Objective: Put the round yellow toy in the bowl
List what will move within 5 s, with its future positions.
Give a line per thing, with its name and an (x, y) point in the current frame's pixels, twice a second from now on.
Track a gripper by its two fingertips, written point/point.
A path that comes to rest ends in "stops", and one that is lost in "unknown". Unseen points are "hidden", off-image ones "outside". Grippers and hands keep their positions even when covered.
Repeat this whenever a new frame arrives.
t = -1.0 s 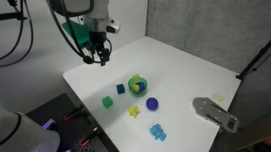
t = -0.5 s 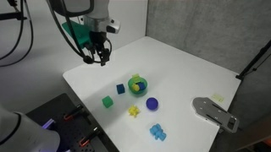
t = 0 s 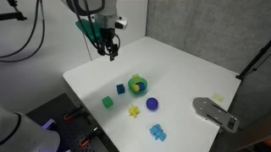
yellow spiky ball toy: (134, 111) (134, 111) (134, 111) (134, 111) (134, 111) (134, 111) (136, 109) (139, 107) (142, 104) (145, 91) (143, 80)
gripper: (111, 61)/(103, 51) (126, 69)/(119, 61) (136, 84)/(127, 78) (138, 87)/(129, 81) (137, 98)/(128, 91) (137, 107)/(129, 99) (136, 112)/(128, 104) (136, 112)/(131, 107) (143, 105)/(139, 102) (148, 91)/(145, 89) (144, 78)/(141, 76)

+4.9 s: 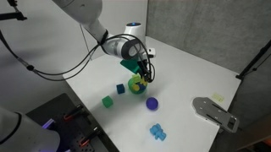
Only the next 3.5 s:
gripper: (146, 81)/(143, 79) (141, 76)/(138, 74) (140, 80)/(136, 78) (141, 81)/(133, 77) (142, 76)/(133, 71) (141, 71)/(132, 66) (140, 69)/(131, 62) (132, 66)/(120, 58)

